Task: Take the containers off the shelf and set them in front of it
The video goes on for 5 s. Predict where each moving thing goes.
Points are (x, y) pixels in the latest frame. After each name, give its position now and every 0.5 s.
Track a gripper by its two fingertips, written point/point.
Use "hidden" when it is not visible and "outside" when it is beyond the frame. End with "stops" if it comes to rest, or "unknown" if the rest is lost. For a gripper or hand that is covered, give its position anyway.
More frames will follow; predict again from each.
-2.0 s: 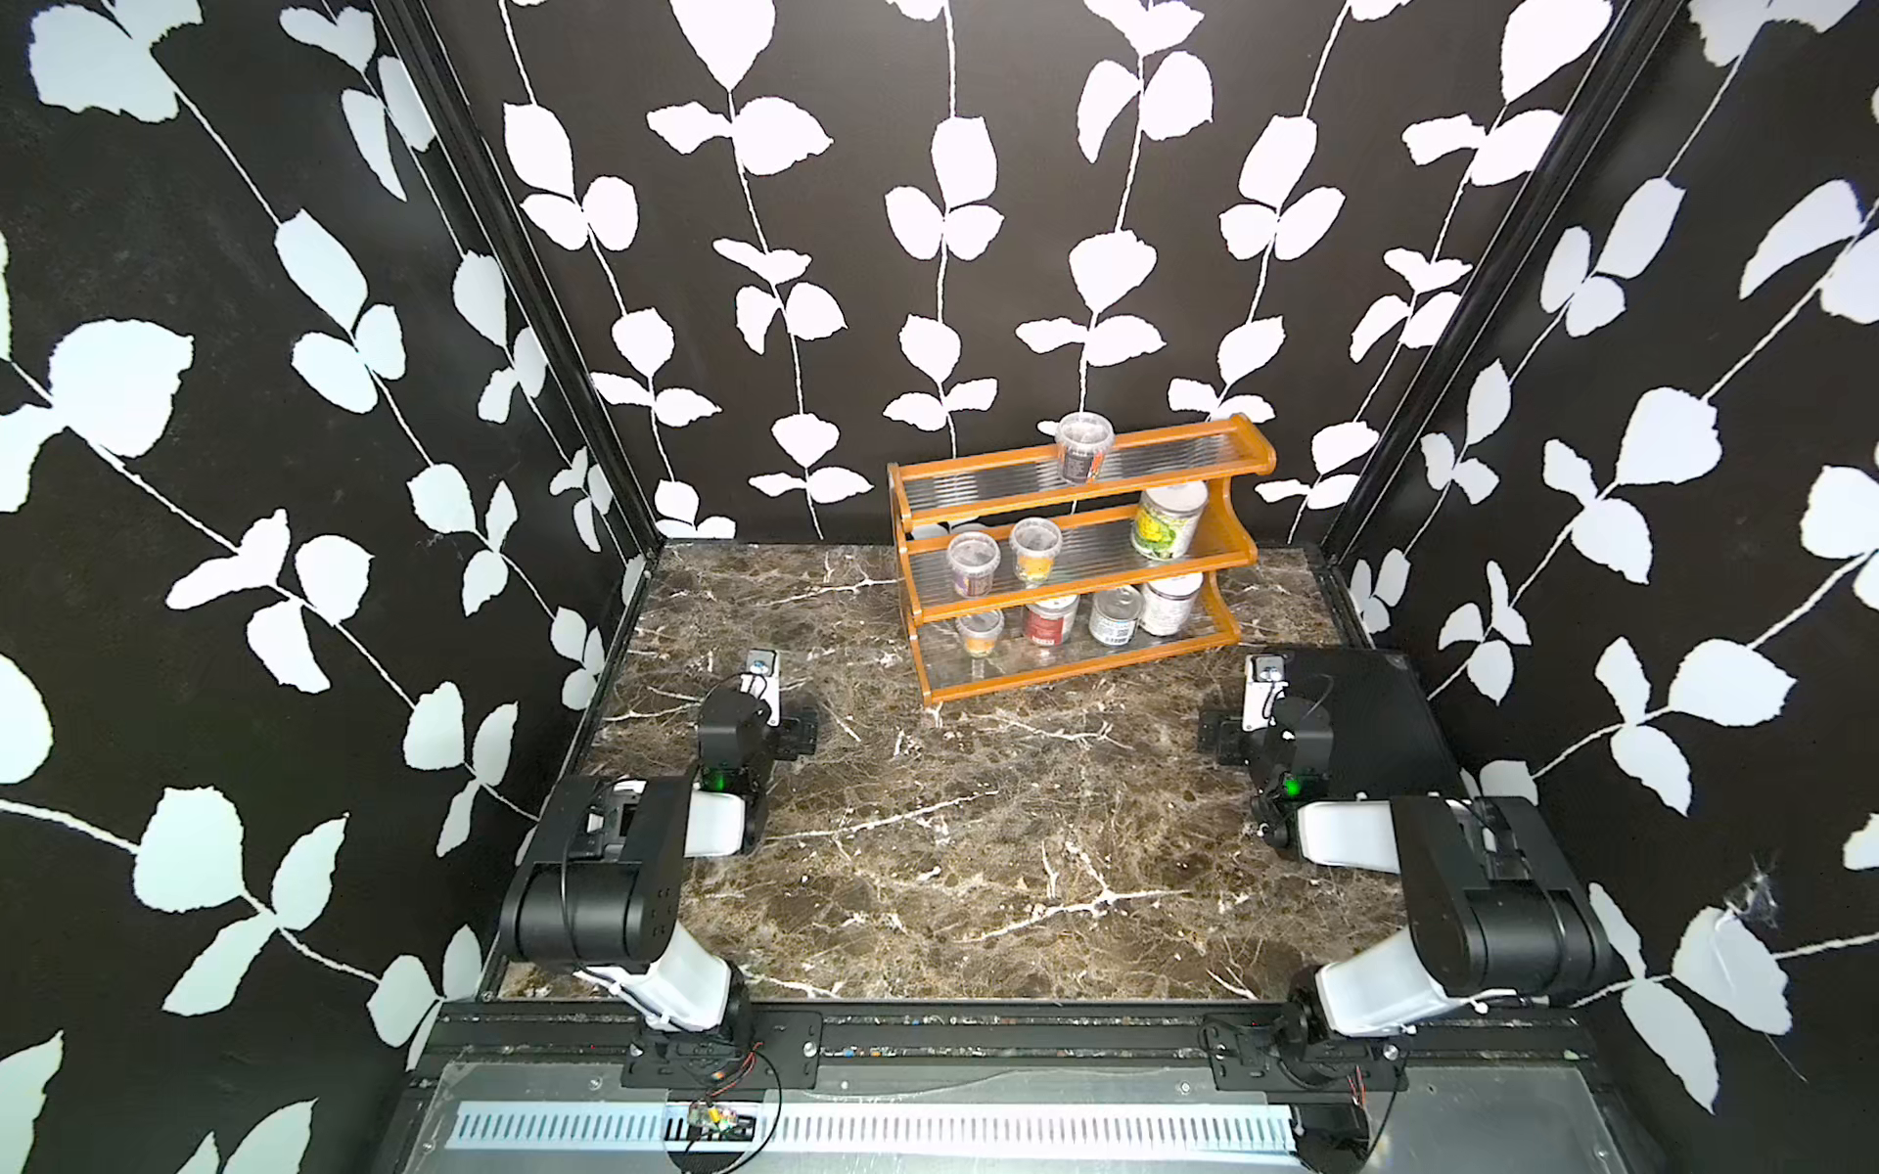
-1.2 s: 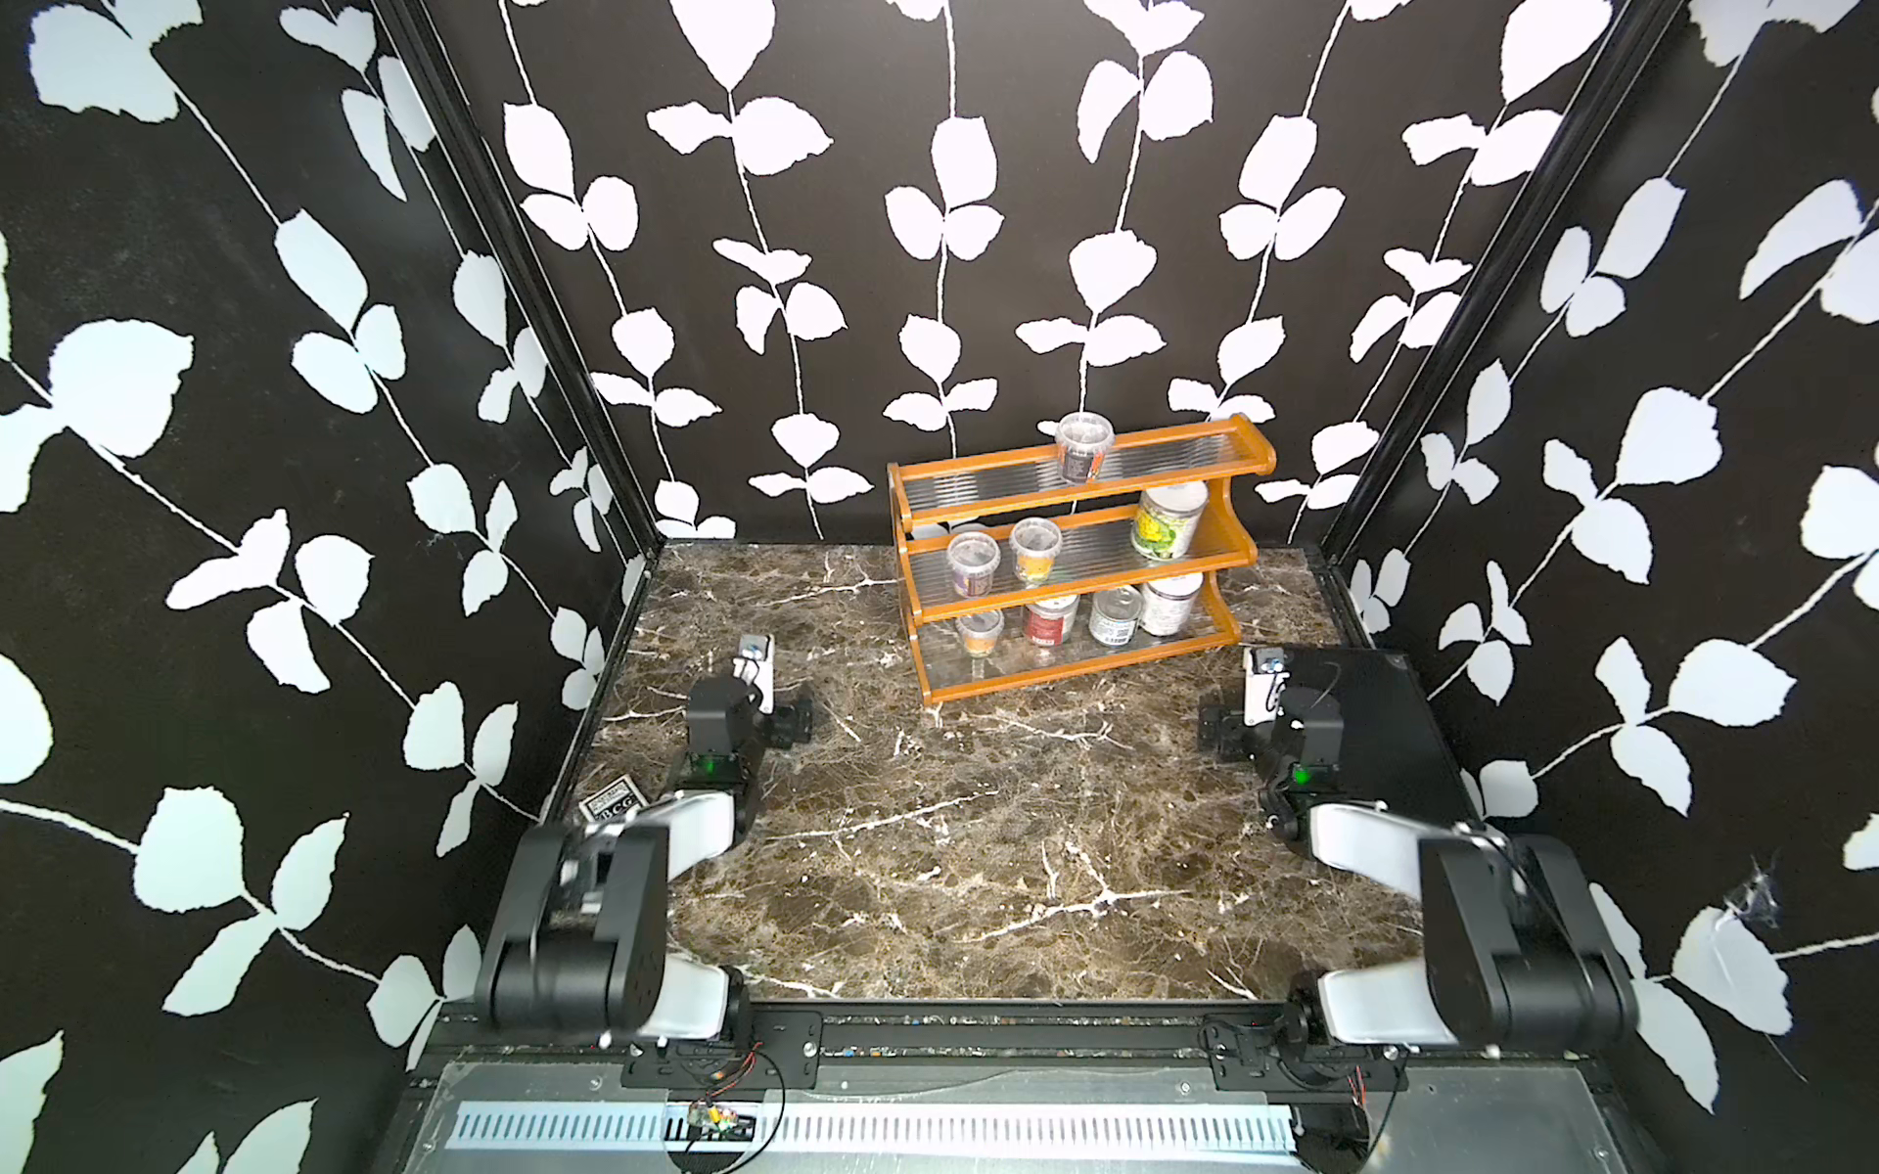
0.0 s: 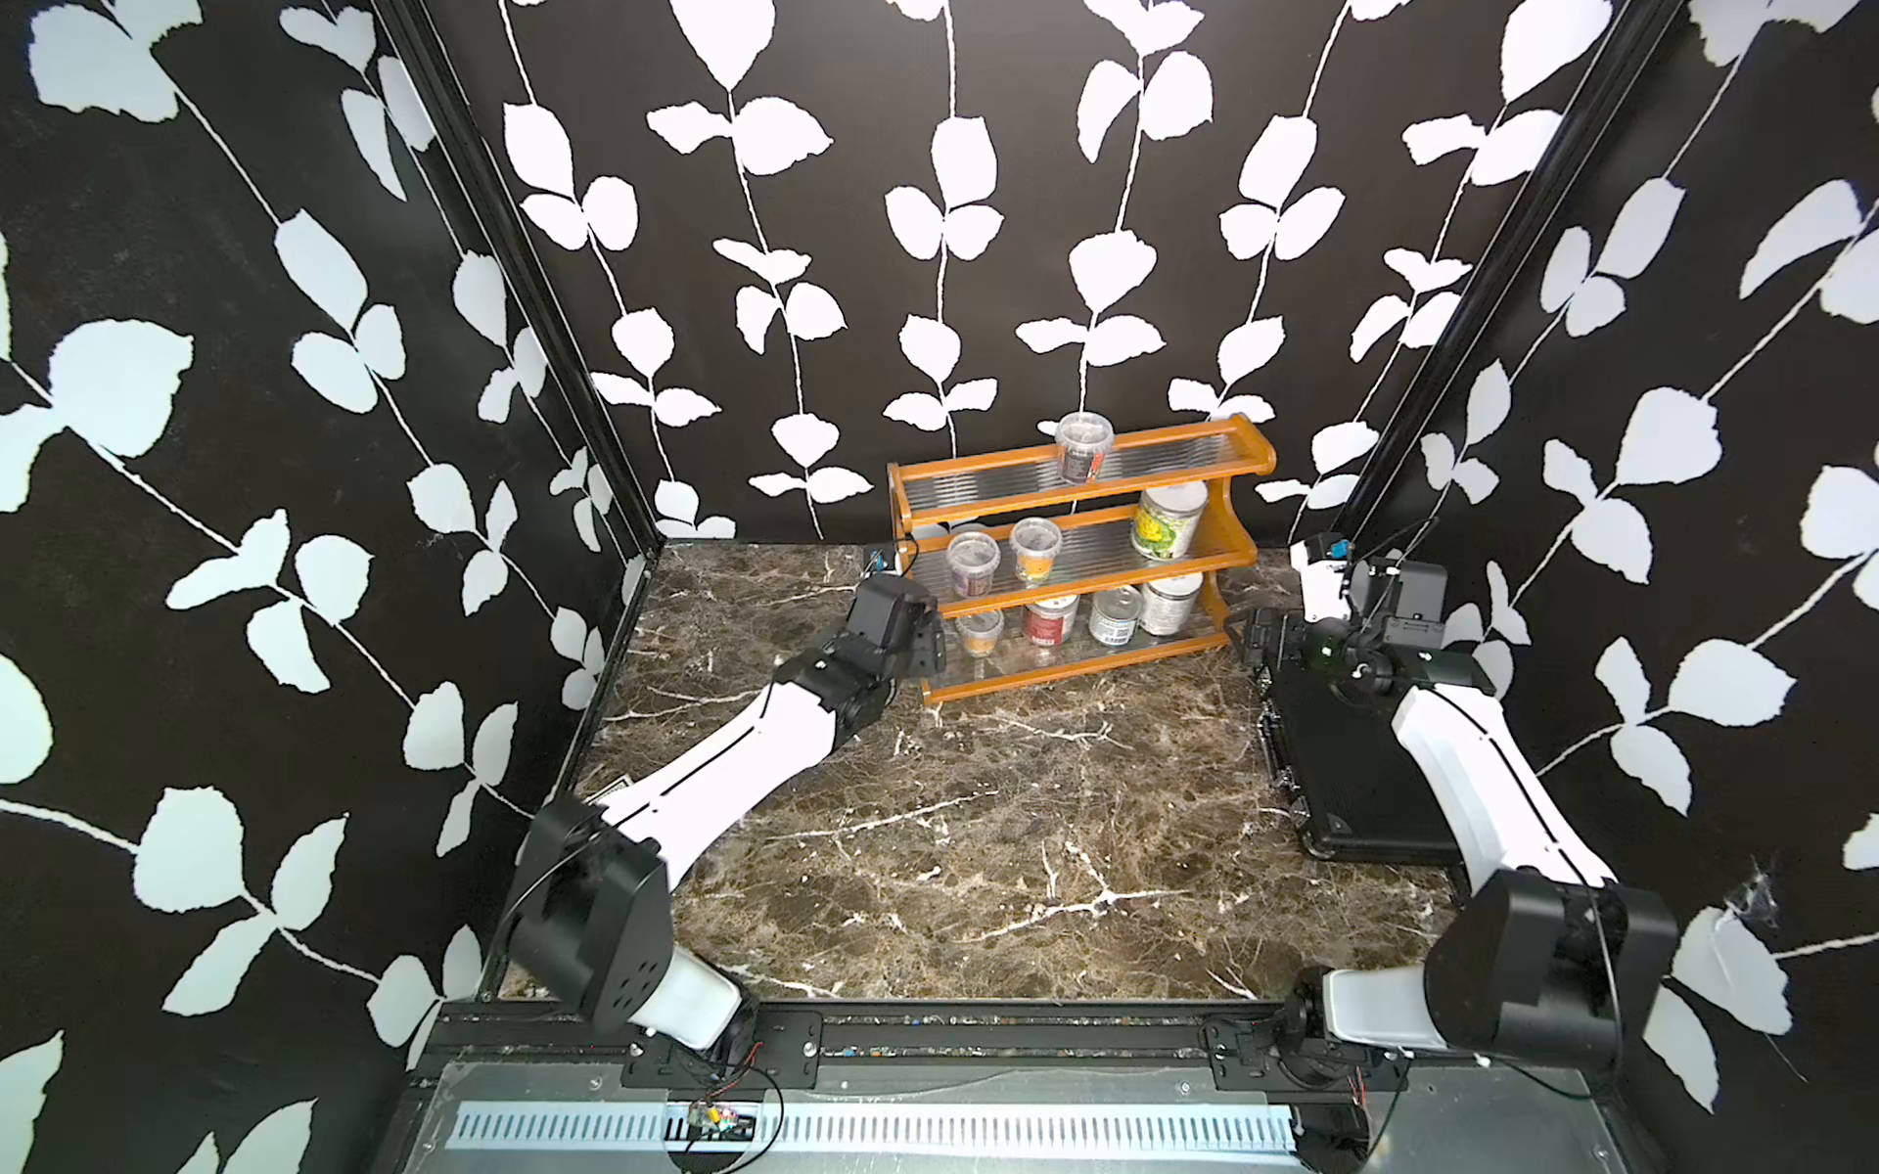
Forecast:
orange three-tier shelf: (1072, 558) (1072, 558) (1071, 557) (1069, 555) (1069, 555) (1066, 555) (1059, 566) (1039, 586) (1016, 608) stops
clear cup with reddish contents: (1083, 446) (1083, 446) (1083, 446) (1077, 446) (1077, 446) (1077, 446) (1066, 456) (1042, 475) (1016, 496) stops
clear cup with dark contents: (972, 564) (972, 564) (971, 563) (966, 561) (966, 561) (964, 561) (949, 565) (921, 578) (890, 593) stops
clear cup with yellow contents: (1033, 549) (1033, 549) (1033, 549) (1028, 546) (1028, 546) (1025, 546) (1013, 555) (988, 572) (960, 590) stops
green-label jar with white lid: (1166, 519) (1166, 519) (1165, 519) (1163, 519) (1163, 519) (1163, 522) (1156, 534) (1137, 562) (1116, 593) stops
small cup with orange contents: (981, 631) (981, 631) (980, 631) (975, 625) (975, 625) (972, 625) (958, 632) (933, 647) (907, 663) stops
red-label jar: (1051, 616) (1051, 616) (1051, 616) (1045, 613) (1045, 613) (1043, 613) (1031, 620) (1008, 638) (983, 657) stops
silver-grey can: (1116, 613) (1116, 613) (1115, 613) (1110, 613) (1110, 613) (1107, 613) (1097, 625) (1076, 649) (1051, 675) stops
white jar: (1169, 599) (1169, 599) (1168, 599) (1166, 599) (1166, 599) (1163, 601) (1156, 613) (1136, 641) (1113, 672) stops
robot's left gripper: (874, 627)/(932, 625) (905, 586)/(947, 585) (908, 598)/(920, 598) (907, 596)/(913, 596) (907, 596)/(913, 596) (907, 596)/(913, 596) (893, 598)/(900, 598) (858, 613)/(863, 613) (826, 619)/(832, 620) stops
robot's right gripper: (1225, 623)/(1292, 622) (1235, 593)/(1301, 595) (1233, 576)/(1295, 576) (1228, 569)/(1283, 567) (1233, 546)/(1270, 545) (1226, 546)/(1243, 545) (1223, 557)/(1231, 556) (1208, 603)/(1217, 602) (1187, 631)/(1196, 631) (1180, 626)/(1189, 626) (1174, 623)/(1194, 621)

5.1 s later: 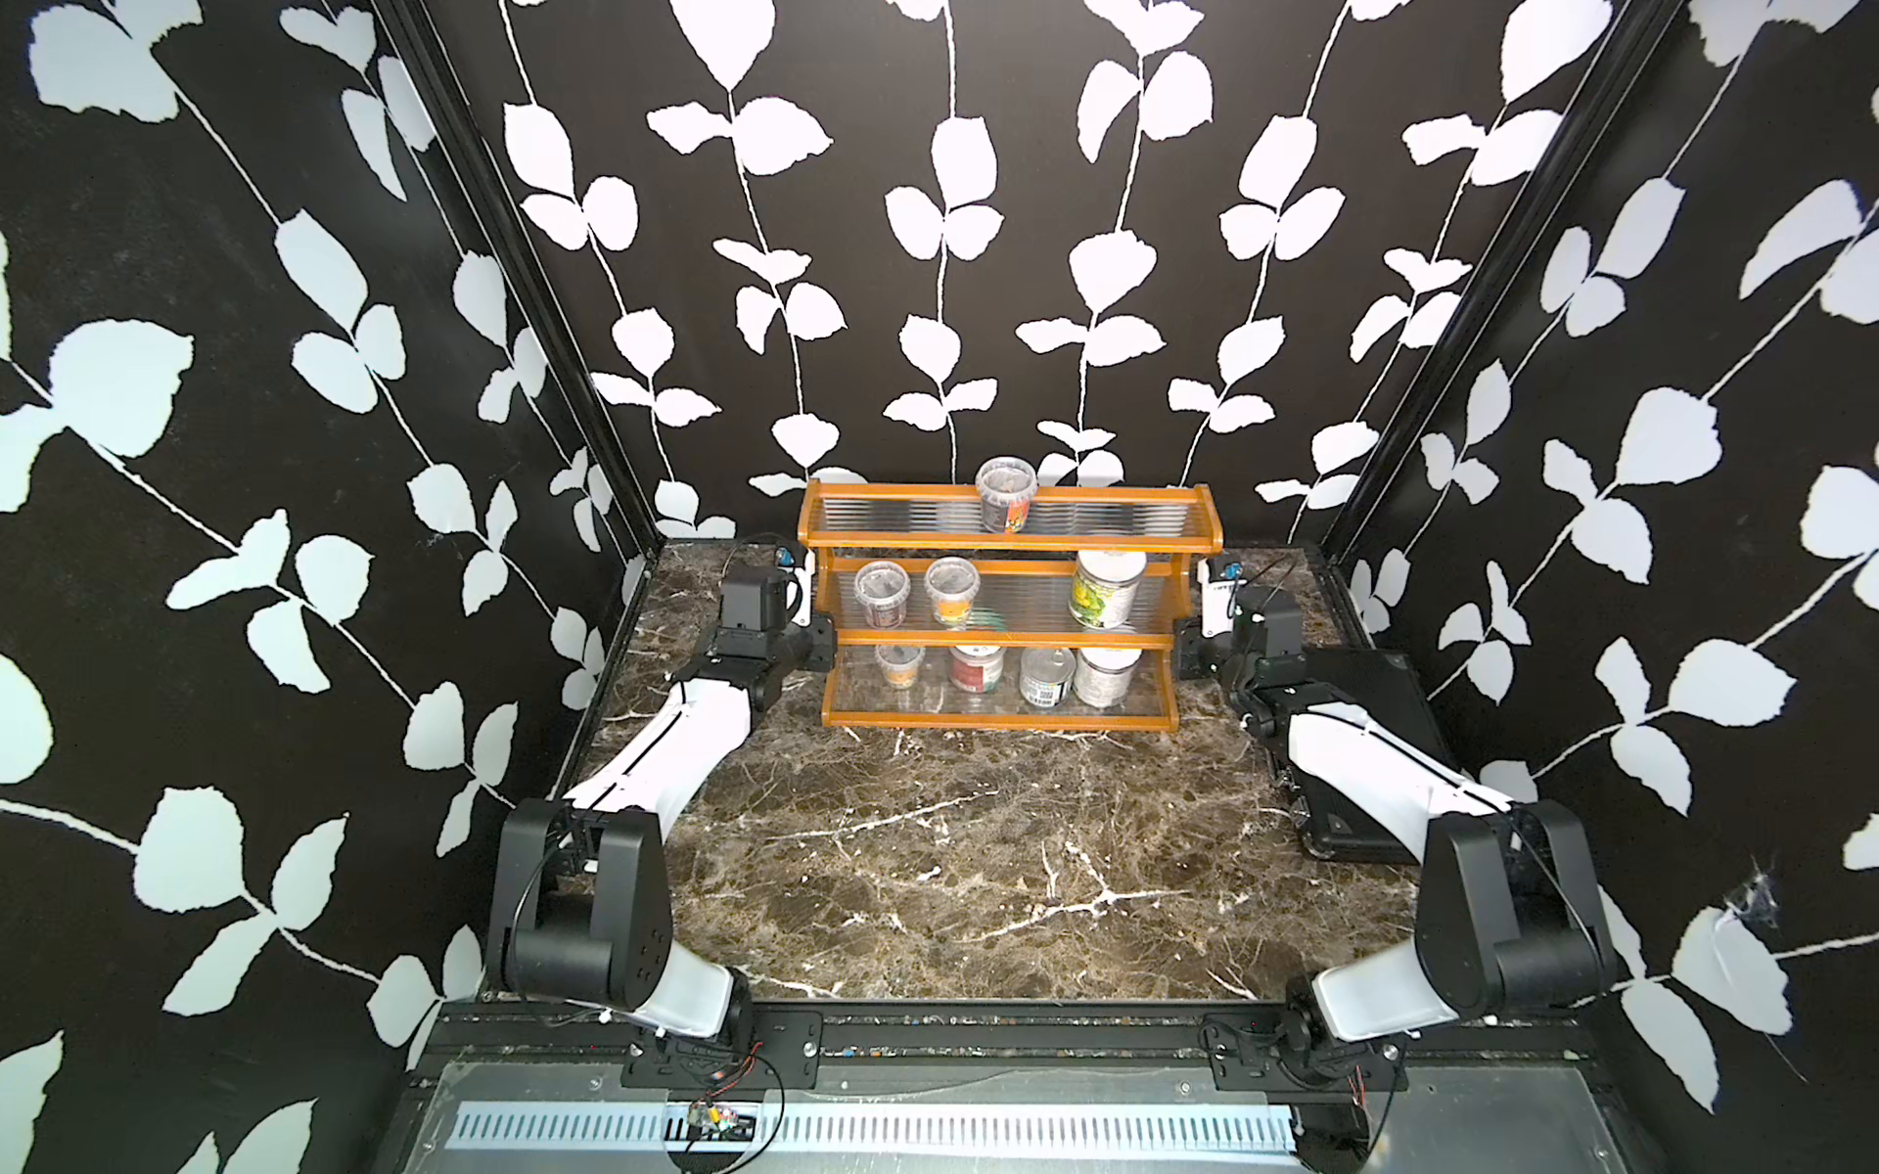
clear cup with reddish contents: (1007, 493) (1007, 493) (1007, 493) (1007, 493) (1007, 493) (1007, 493) (1010, 491) (1017, 483) (996, 622) (917, 776) (883, 802)
robot's left gripper: (815, 621)/(826, 622) (800, 617)/(826, 620) (778, 605)/(833, 617) (831, 607)/(888, 635) (839, 620)/(893, 644) (838, 611)/(894, 636) (839, 614)/(895, 639) (837, 607)/(894, 632) (830, 616)/(888, 649) (812, 630)/(876, 660) (794, 622)/(862, 649)
robot's right gripper: (1173, 622)/(1197, 620) (1197, 613)/(1242, 608) (1165, 650)/(1232, 628) (1118, 610)/(1175, 576) (1025, 530)/(1085, 496) (979, 500)/(1037, 469) (980, 492)/(1020, 470) (982, 488)/(1021, 462) (972, 652)/(999, 608) (892, 804)/(906, 754) (867, 828)/(882, 782)

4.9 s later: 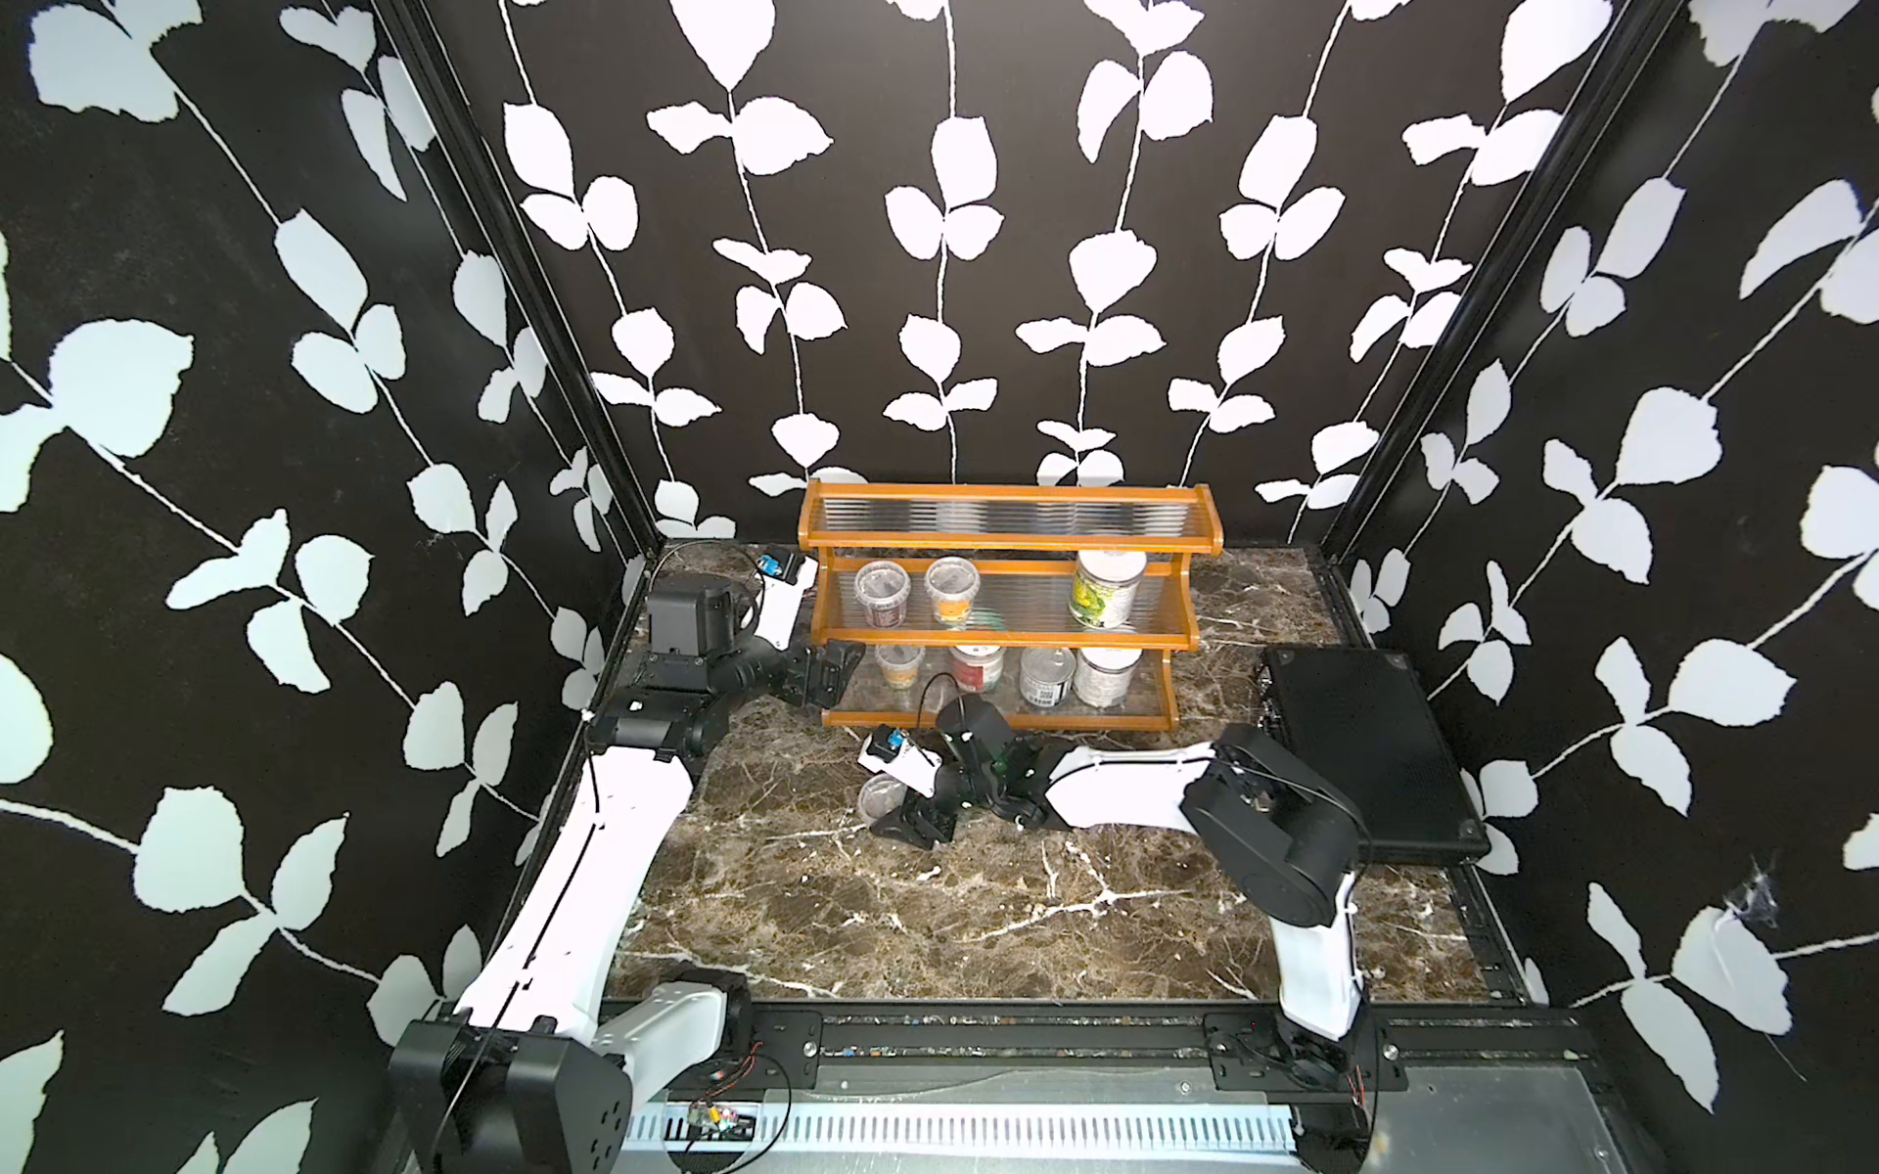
clear cup with dark contents: (884, 593) (884, 593) (884, 593) (884, 593) (884, 593) (884, 593) (884, 593) (882, 591) (879, 588) (906, 641) (957, 726)
robot's left gripper: (794, 622)/(862, 649) (791, 623)/(859, 650) (791, 623)/(859, 650) (790, 628)/(858, 654) (796, 635)/(863, 659) (837, 614)/(904, 635) (840, 581)/(908, 596) (858, 568)/(906, 578) (861, 570)/(906, 580) (854, 589)/(900, 601) (932, 701)/(980, 724)
robot's right gripper: (871, 831)/(885, 785) (854, 821)/(870, 775) (852, 812)/(869, 766) (847, 812)/(875, 751) (898, 797)/(929, 730) (1028, 701)/(1081, 646) (1112, 672)/(1180, 630) (1143, 665)/(1215, 628) (1144, 668)/(1214, 631) (1134, 674)/(1200, 636) (1129, 681)/(1193, 641)

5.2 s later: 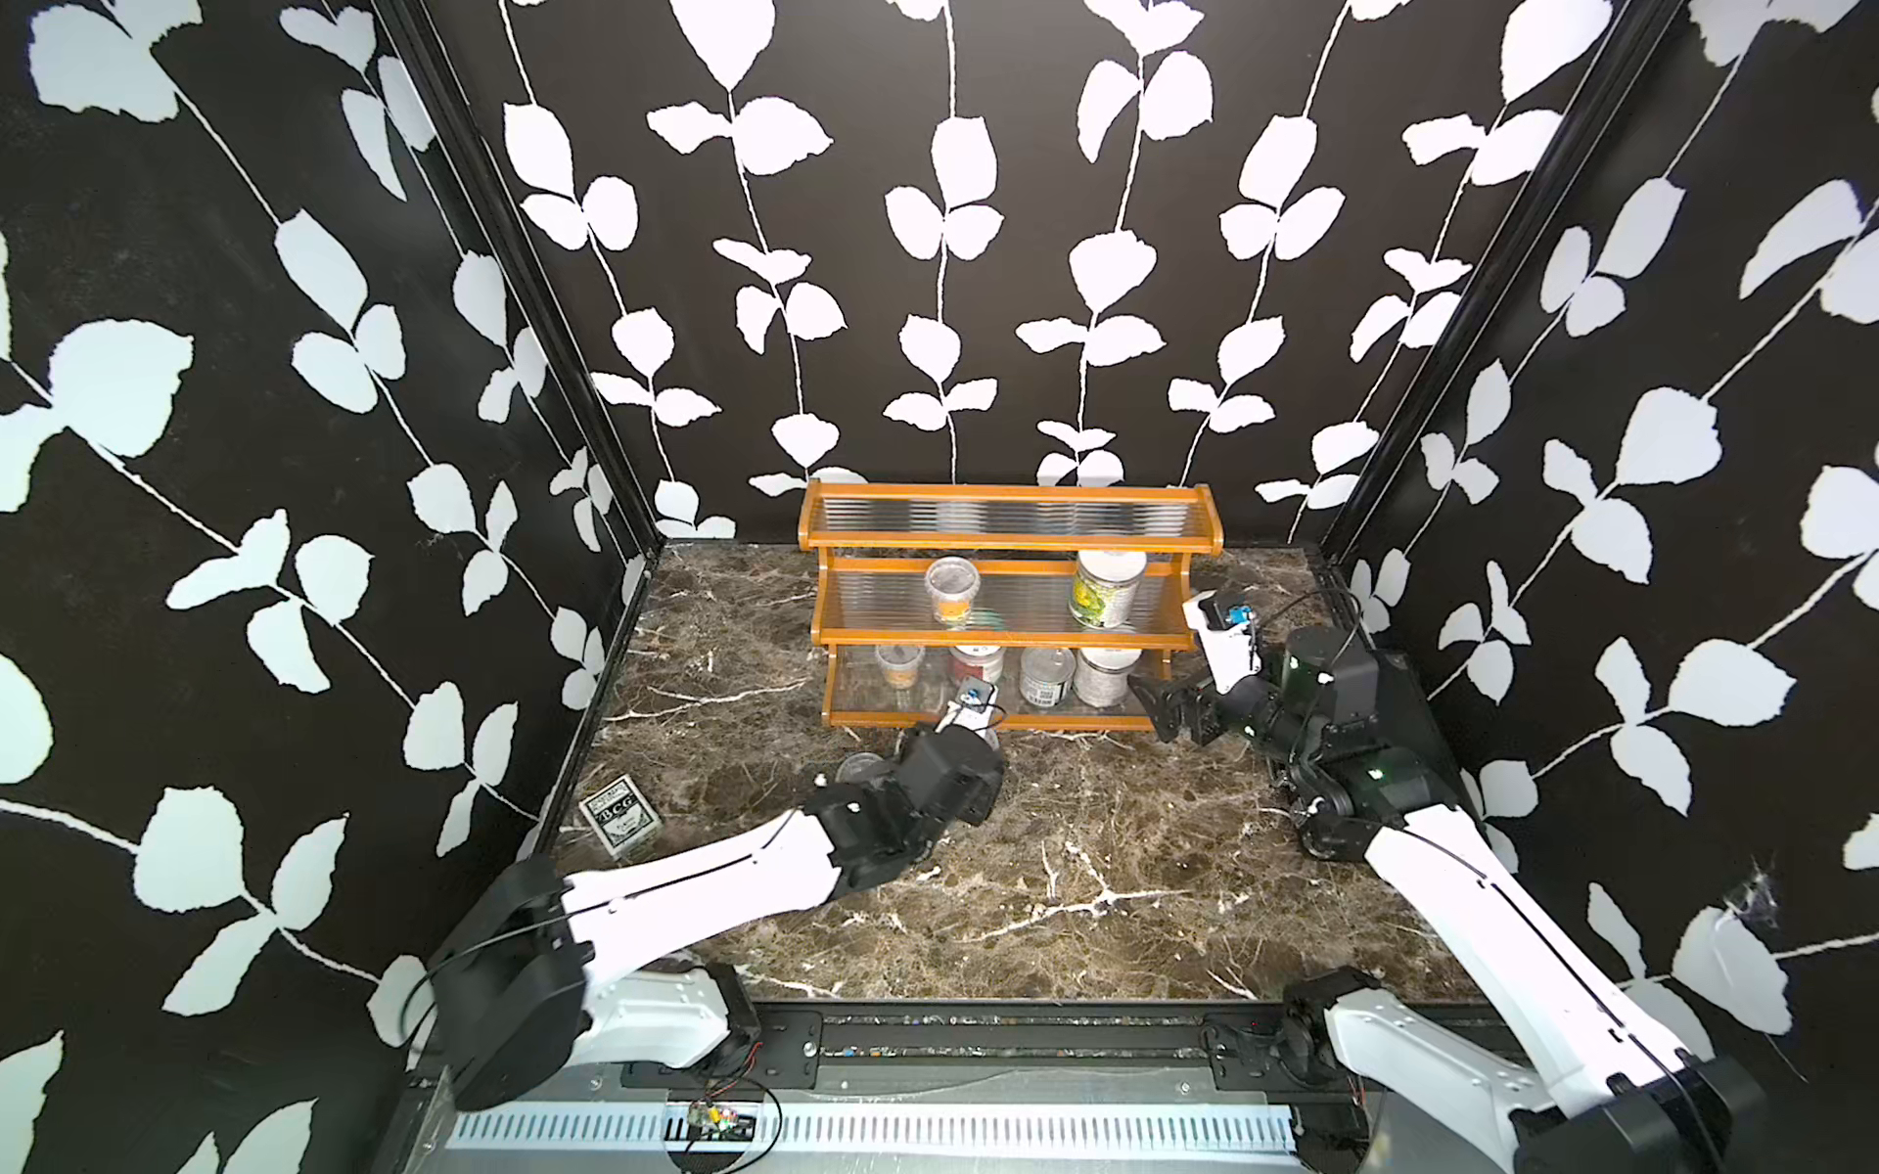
robot's left gripper: (947, 730)/(996, 751) (930, 747)/(978, 759) (924, 751)/(971, 759) (933, 754)/(979, 761) (934, 759)/(986, 768) (927, 770)/(986, 784) (915, 743)/(986, 763) (903, 621)/(976, 643) (923, 597)/(991, 616) (922, 576)/(990, 591) (933, 573)/(980, 583)

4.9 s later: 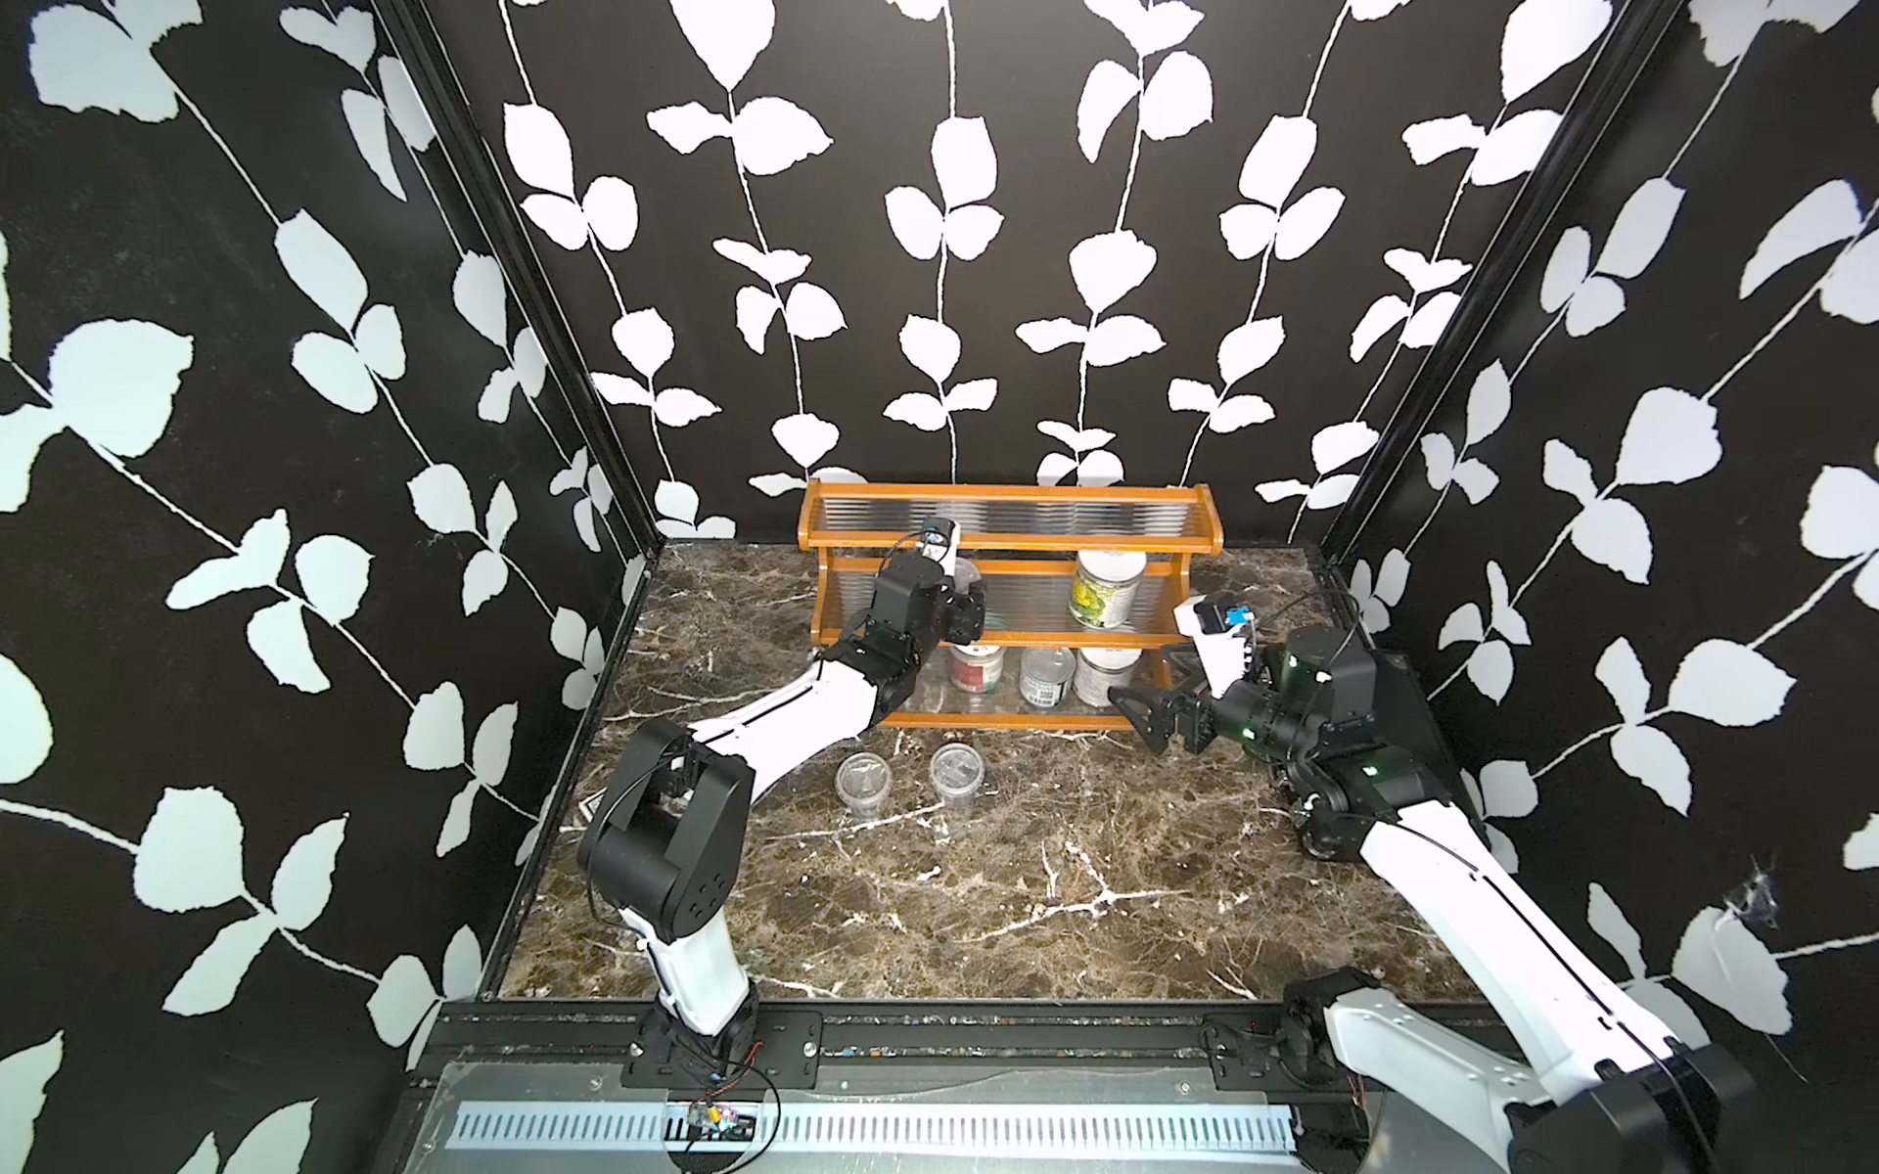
clear cup with yellow contents: (957, 590) (952, 590) (957, 616) (1025, 748) hidden hidden hidden hidden (1039, 775) stops
robot's left gripper: (931, 573)/(982, 583) (932, 578)/(979, 588) (934, 602)/(981, 617) (1005, 699)/(1053, 726) (1040, 762)/(1086, 787) (1032, 765)/(1078, 784) (1020, 758)/(1072, 775) (1017, 758)/(1074, 777) (1008, 739)/(1078, 765) (959, 661)/(1032, 687) (913, 650)/(980, 672)
robot's right gripper: (1110, 693)/(1161, 653) (1110, 693)/(1162, 653) (1111, 693)/(1164, 653) (1120, 694)/(1174, 654) (1135, 709)/(1195, 673) (1138, 711)/(1200, 676) (1137, 712)/(1198, 677) (1135, 713)/(1196, 679) (1131, 710)/(1191, 676) (1097, 653)/(1160, 628) (1081, 601)/(1149, 587)

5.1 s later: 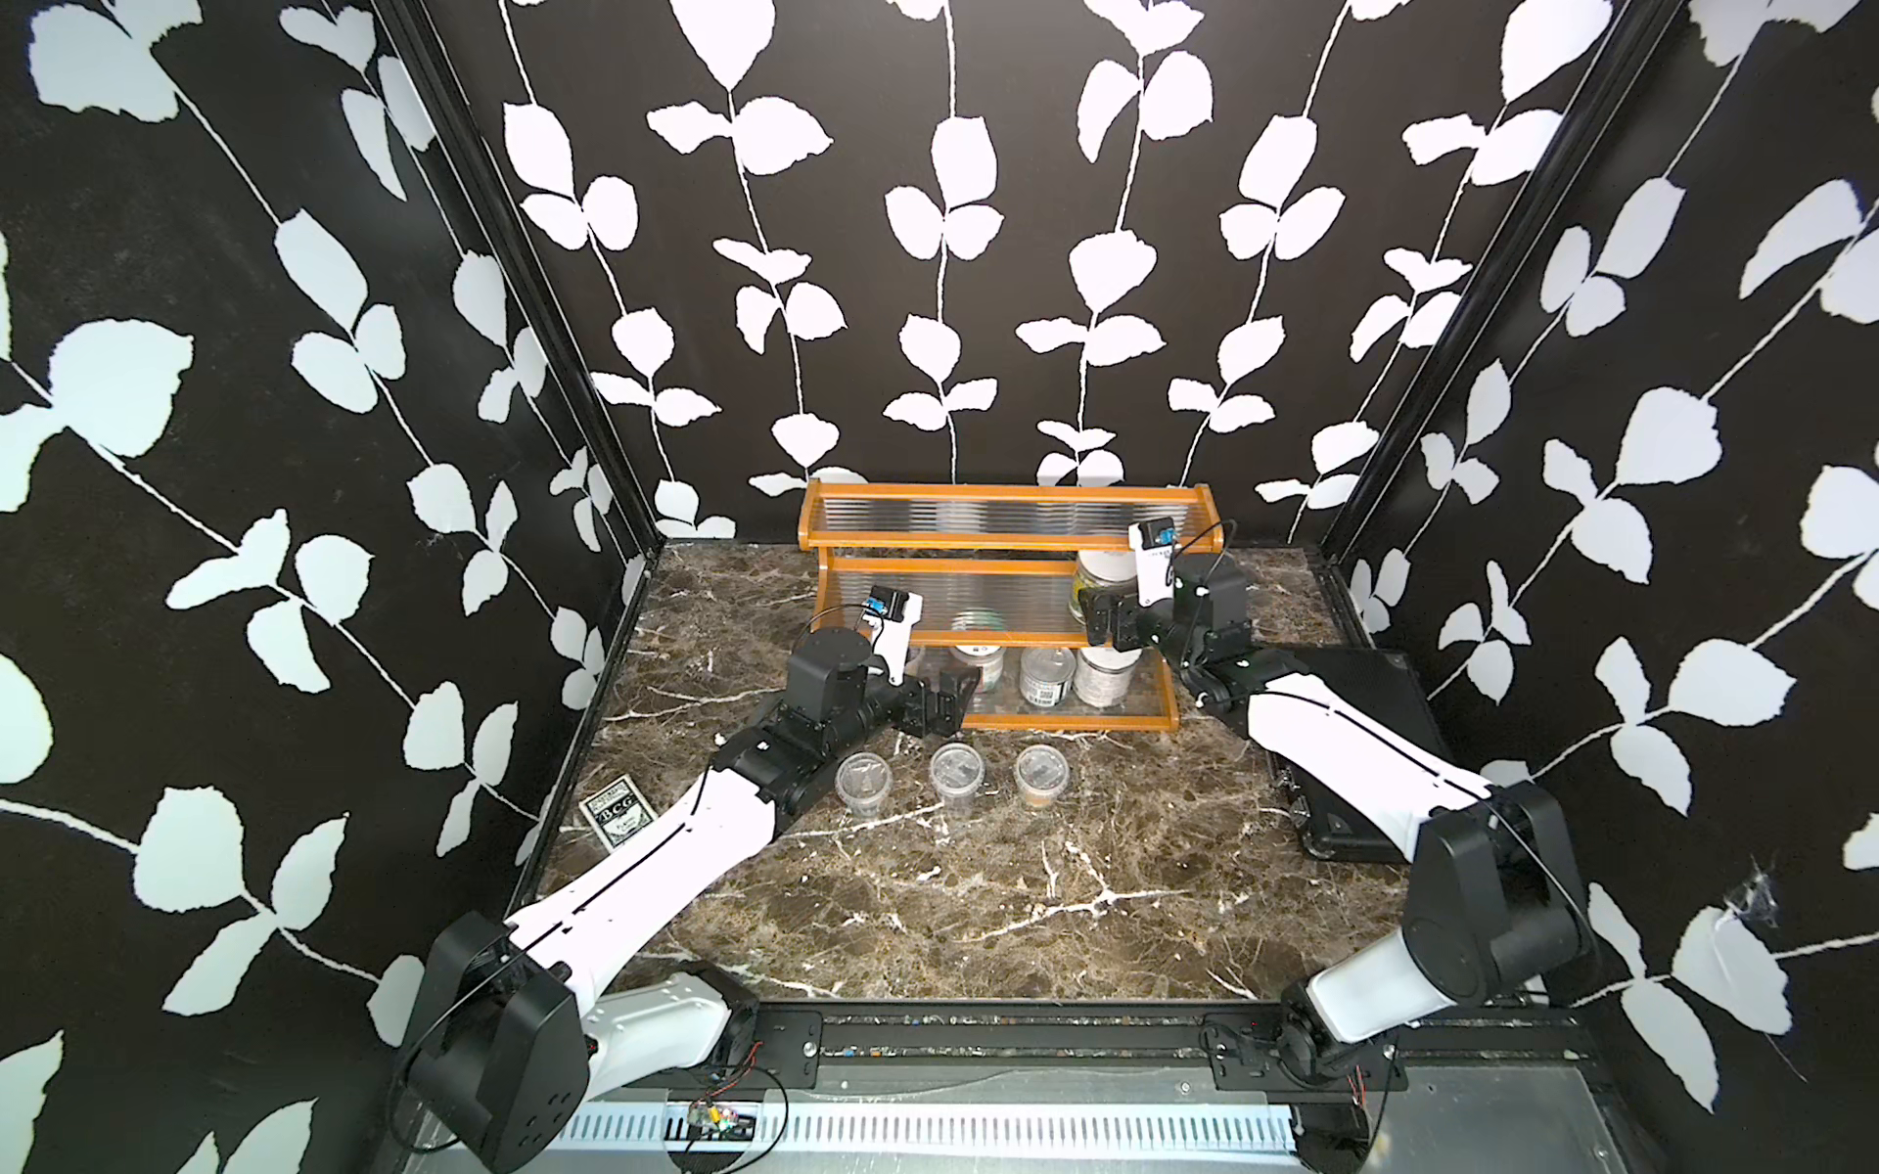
green-label jar with white lid: (1107, 587) (1105, 585) (1105, 588) (1110, 602) (1126, 701) (1133, 780) (1130, 774) (1128, 769) (1133, 774) stops
robot's left gripper: (912, 654)/(978, 674) (911, 665)/(976, 683) (912, 666)/(976, 683) (912, 668)/(977, 684) (915, 674)/(978, 689) (920, 674)/(983, 689) (920, 675)/(982, 690) (918, 679)/(980, 695) (917, 677)/(980, 693) (911, 681)/(975, 696) (859, 709)/(929, 721)
robot's right gripper: (1079, 594)/(1148, 581) (1068, 574)/(1136, 564) (1067, 574)/(1124, 561) (1075, 610)/(1130, 586) (1095, 723)/(1144, 687) (1100, 795)/(1151, 768) (1098, 781)/(1152, 760) (1097, 773)/(1152, 753) (1099, 780)/(1159, 758) (1113, 771)/(1181, 748) (1126, 741)/(1198, 718)

